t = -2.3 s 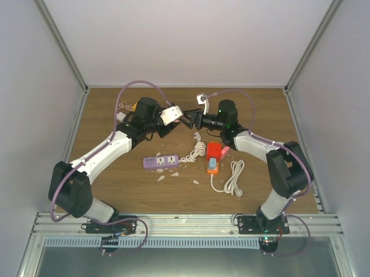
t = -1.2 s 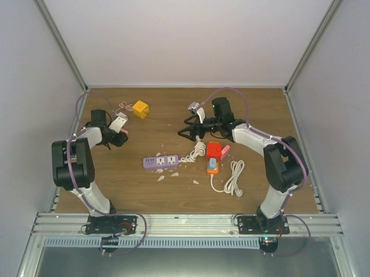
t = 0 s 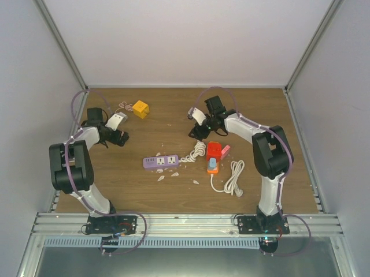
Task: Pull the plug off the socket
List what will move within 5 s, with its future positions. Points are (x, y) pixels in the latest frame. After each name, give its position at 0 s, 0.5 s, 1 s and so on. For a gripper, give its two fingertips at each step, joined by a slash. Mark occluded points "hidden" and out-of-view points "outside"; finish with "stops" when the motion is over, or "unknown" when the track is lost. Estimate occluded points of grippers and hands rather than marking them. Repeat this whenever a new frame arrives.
purple power strip: (161, 162) (161, 162) (161, 161) (181, 139) (199, 124) (215, 116) (223, 113) stops
orange power strip: (213, 158) (213, 158) (213, 158) (213, 158) (213, 158) (213, 158) (213, 158) (213, 158) (212, 159) (202, 163) (193, 167)
red cube socket: (214, 151) (214, 151) (214, 151) (214, 151) (214, 151) (214, 151) (214, 151) (214, 151) (213, 152) (202, 157) (192, 162)
light blue charger plug: (212, 163) (212, 163) (212, 163) (212, 163) (212, 163) (212, 163) (212, 163) (212, 163) (211, 164) (205, 167) (199, 170)
flat pink plug adapter: (225, 152) (225, 152) (225, 152) (225, 152) (225, 152) (225, 152) (225, 152) (225, 152) (222, 151) (209, 153) (196, 155)
robot's left gripper: (112, 130)/(128, 138) (112, 128)/(128, 135) (112, 128)/(129, 135) (112, 128)/(129, 135) (112, 128)/(129, 135) (113, 126)/(130, 134) (116, 125)/(132, 134) (120, 125)/(136, 134) stops
robot's right gripper: (190, 135)/(196, 126) (193, 142)/(199, 132) (194, 136)/(197, 131) (214, 114)/(218, 111) (251, 104)/(256, 102) (262, 104)/(273, 101) (258, 101)/(271, 95) (239, 139)/(243, 134) (225, 155)/(227, 150) (210, 154)/(211, 148) (188, 155)/(188, 147)

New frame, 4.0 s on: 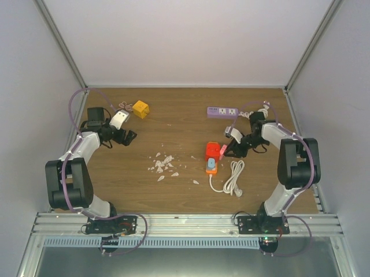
orange power strip: (212, 159) (202, 163) (193, 167) (183, 171) (183, 171) (183, 171) (182, 169) stops
red cube socket: (213, 152) (202, 157) (192, 162) (181, 167) stops
light blue charger plug: (211, 164) (205, 167) (199, 170) (193, 174) (193, 174) (192, 174) (192, 170) (193, 167) stops
flat pink plug adapter: (223, 151) (209, 153) (196, 155) (183, 157) (182, 158) (182, 157) (180, 156) stops
robot's left gripper: (121, 126)/(136, 135) (121, 127)/(136, 136) (121, 126)/(136, 136) (129, 131)/(142, 143) (138, 132)/(148, 146) (149, 139)/(156, 155) (152, 144)/(157, 160) (170, 157)/(169, 172) (180, 160)/(179, 174) (182, 161)/(181, 173) (182, 161)/(181, 170)
robot's right gripper: (224, 155)/(226, 150) (210, 154)/(211, 148) (188, 155)/(188, 148) (184, 150)/(185, 137) (195, 177)/(194, 159) (192, 188)/(192, 170) (193, 180)/(193, 167) (196, 172)/(196, 161) (193, 172)/(192, 163) stops

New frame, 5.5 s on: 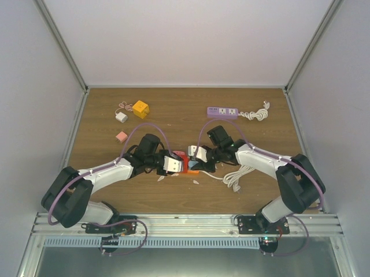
light blue charger plug: (193, 164) (195, 155) (195, 134) (191, 114) (186, 108) (181, 110) (169, 117) (153, 127) (143, 135) (142, 137) hidden
robot's left gripper: (182, 160)/(181, 170) (182, 160)/(181, 170) (180, 149)/(180, 166) (172, 119)/(180, 138) (172, 105)/(182, 122) (177, 110)/(183, 120) (170, 113)/(176, 122) (146, 128)/(151, 134) (139, 135)/(144, 140) (136, 132)/(146, 141) (151, 133)/(157, 140)
robot's right gripper: (191, 169)/(191, 163) (193, 160)/(193, 153) (193, 135)/(195, 129) (189, 112)/(192, 108) (184, 107)/(187, 105) (177, 113)/(180, 112) (174, 118)/(182, 112) (180, 134)/(187, 117) (188, 158)/(192, 140) (196, 176)/(199, 157) (201, 182)/(201, 175)

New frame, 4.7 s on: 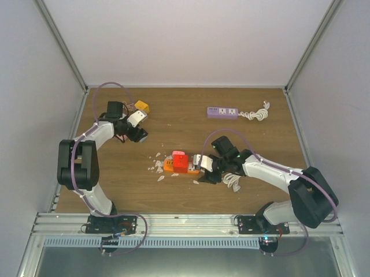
orange power strip: (182, 167) (182, 167) (183, 166) (185, 165) (185, 164) (185, 164) (185, 165) (185, 166) (186, 168) (188, 172) (189, 175)
red cube socket: (180, 164) (180, 164) (183, 162) (185, 161) (185, 161) (185, 161) (185, 161) (185, 163) (185, 164) (187, 168) (189, 171)
flat pink plug adapter: (179, 155) (179, 155) (177, 156) (176, 158) (176, 158) (176, 158) (175, 158) (174, 159) (174, 160) (176, 163) (177, 166)
robot's left gripper: (139, 126)/(147, 134) (157, 140)/(162, 147) (163, 154)/(166, 160) (167, 164)/(169, 172) (162, 151)/(167, 165) (168, 151)/(173, 166) (168, 150)/(174, 165) (169, 151)/(174, 163) (169, 153)/(172, 162) (173, 160)/(174, 168) (173, 163)/(173, 167)
robot's right gripper: (199, 180)/(200, 168) (204, 183)/(204, 177) (206, 170)/(206, 164) (205, 159)/(207, 150) (197, 163)/(203, 143) (182, 166)/(189, 147) (180, 172)/(187, 153) (181, 168)/(187, 156) (186, 174)/(190, 160) (190, 179)/(192, 165) (191, 181)/(193, 166)

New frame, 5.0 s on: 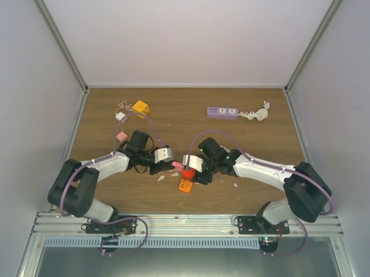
flat pink plug adapter: (177, 166) (175, 165) (174, 165) (175, 168) (176, 168) (174, 166) (165, 158) (164, 154) (166, 150) stops
robot's left gripper: (173, 163)/(174, 167) (170, 162)/(170, 166) (167, 161)/(168, 165) (171, 164)/(171, 171) (175, 166)/(175, 170) (171, 165)/(171, 168) (162, 155)/(162, 158) (161, 155)/(161, 158) (162, 150)/(162, 153) (165, 145)/(164, 149) (165, 148)/(165, 152)
robot's right gripper: (191, 181)/(193, 167) (189, 179)/(191, 165) (187, 178)/(189, 164) (190, 182)/(191, 168) (191, 182)/(192, 168) (189, 180)/(190, 166) (191, 182)/(192, 168) (192, 184)/(193, 167) (184, 169)/(186, 147) (187, 142)/(192, 118) (184, 144)/(187, 122)

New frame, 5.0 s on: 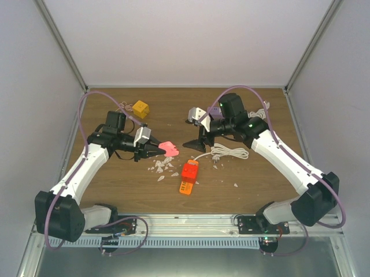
flat pink plug adapter: (168, 149) (169, 149) (169, 148) (169, 148) (168, 146) (160, 135) (153, 125) hidden hidden hidden (158, 130)
robot's left gripper: (166, 148)/(165, 152) (167, 148)/(167, 152) (168, 147)/(167, 150) (169, 148)/(168, 152) (169, 147)/(168, 151) (156, 134)/(157, 137) (150, 125)/(152, 127) (152, 122)/(154, 124) (154, 124)/(157, 130) (156, 130)/(164, 142) (157, 131)/(164, 143)
robot's right gripper: (183, 145)/(186, 122) (178, 151)/(179, 128) (176, 149)/(177, 136) (172, 152)/(173, 142) (172, 153)/(173, 138) (182, 148)/(186, 125) (188, 141)/(197, 121) (191, 141)/(201, 122) (193, 152)/(199, 132) (189, 169)/(191, 148) (188, 180)/(188, 159)

